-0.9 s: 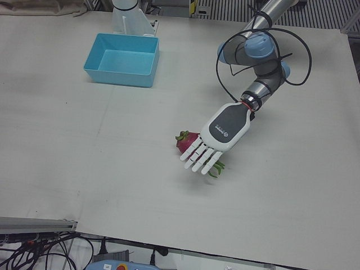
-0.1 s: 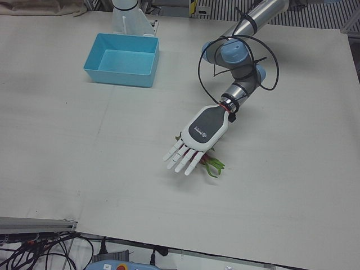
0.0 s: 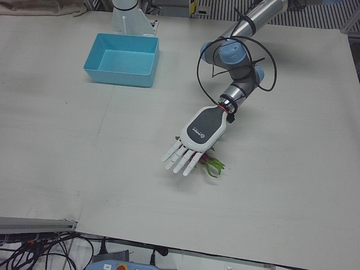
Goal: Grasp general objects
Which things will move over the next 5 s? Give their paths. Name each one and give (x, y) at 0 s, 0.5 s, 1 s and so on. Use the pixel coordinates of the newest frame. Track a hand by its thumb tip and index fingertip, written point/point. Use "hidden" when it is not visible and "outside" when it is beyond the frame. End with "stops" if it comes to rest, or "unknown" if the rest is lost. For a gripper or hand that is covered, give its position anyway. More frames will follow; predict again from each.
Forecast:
red dragon fruit with green leaves: (196, 150) (196, 150) (196, 150) (197, 147) (191, 142) (162, 123) (129, 99) (105, 76) (102, 53) (103, 45) (105, 43)
white five-fingered robot hand: (184, 137)/(163, 160) (180, 139)/(159, 161) (181, 138)/(166, 162) (182, 136)/(172, 156) (175, 132)/(168, 148) (147, 110)/(138, 126) (115, 82)/(106, 98) (93, 54)/(83, 73) (93, 30)/(81, 49) (97, 22)/(84, 40) (101, 24)/(80, 45)

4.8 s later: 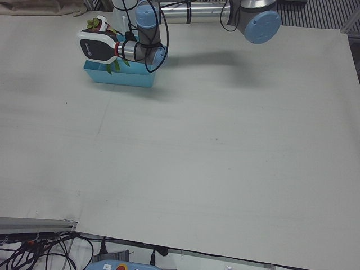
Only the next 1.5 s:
red dragon fruit with green leaves: (103, 40) (108, 47) (112, 53) (115, 58)
white five-fingered robot hand: (100, 17)/(85, 35) (103, 32)/(74, 56) (106, 48)/(63, 78) (109, 60)/(53, 96)

